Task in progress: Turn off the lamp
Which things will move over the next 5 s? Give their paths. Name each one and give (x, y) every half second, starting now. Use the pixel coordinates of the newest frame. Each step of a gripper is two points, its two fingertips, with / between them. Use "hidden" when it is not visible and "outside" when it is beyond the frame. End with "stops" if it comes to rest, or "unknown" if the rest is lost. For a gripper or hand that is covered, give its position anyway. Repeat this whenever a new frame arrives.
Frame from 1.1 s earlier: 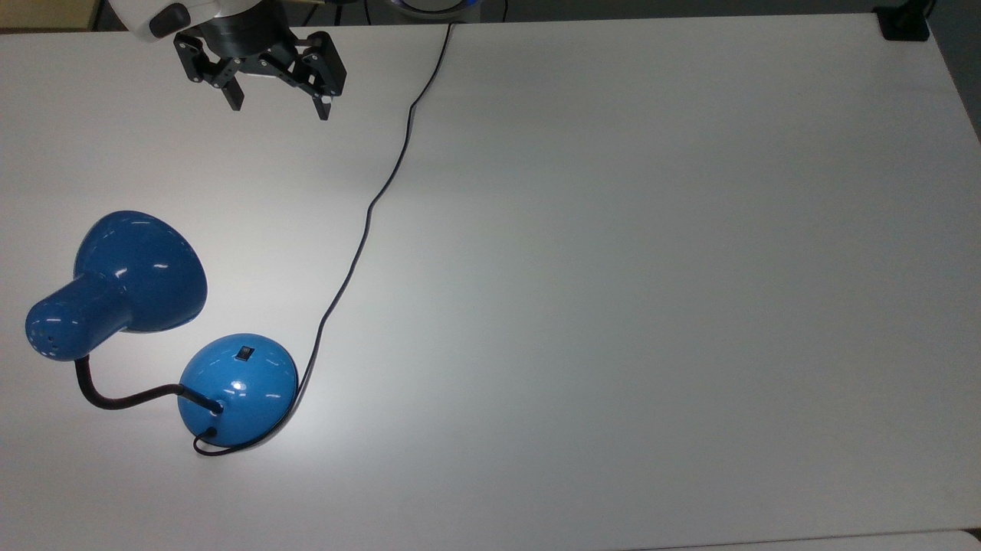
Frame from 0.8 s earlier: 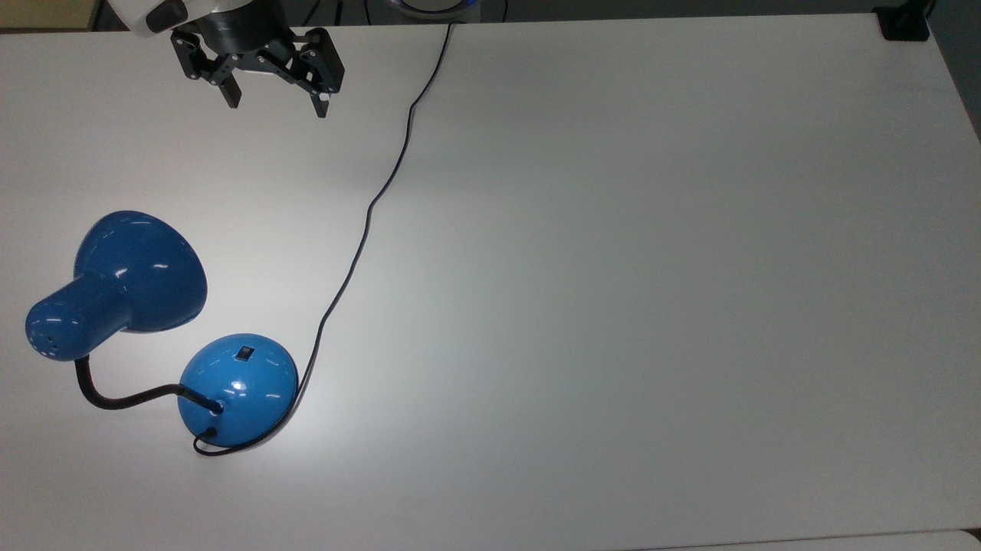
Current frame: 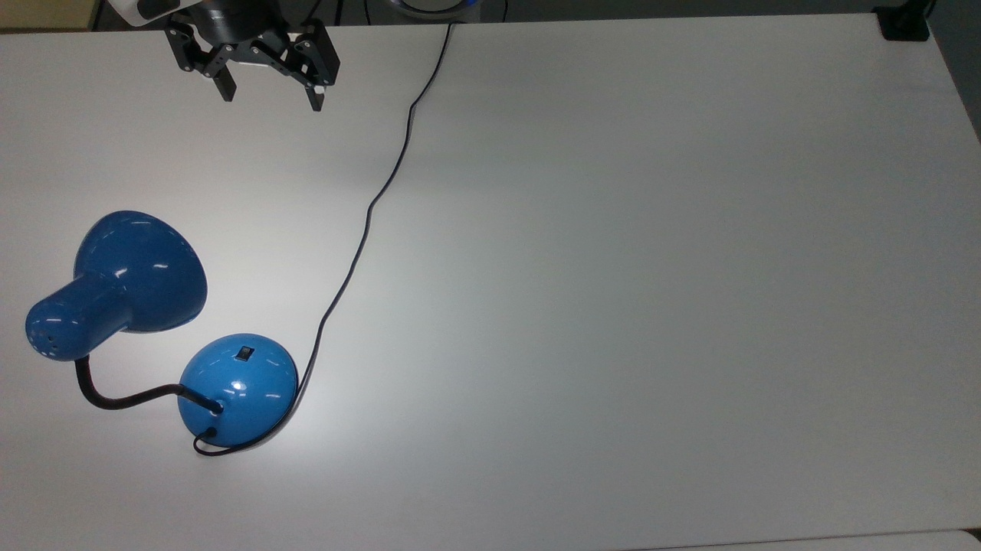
gripper: (235, 96)/(315, 104) (233, 91)/(314, 100) (242, 88)/(319, 95) (274, 98)/(295, 100) (267, 124)/(273, 125) (259, 205)/(260, 205) (251, 263)/(252, 263) (255, 302)/(255, 302) (247, 332)/(248, 332) (246, 353)/(246, 353) (246, 354)/(247, 354)

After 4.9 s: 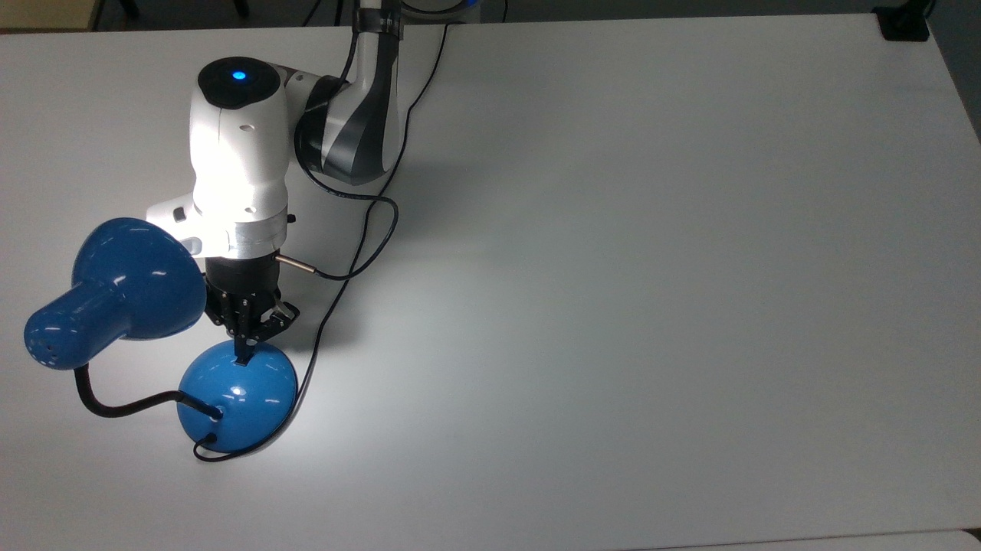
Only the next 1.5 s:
gripper: (246, 354)/(246, 354) (248, 354)/(249, 354) (257, 324)/(257, 324) (292, 214)/(308, 218)

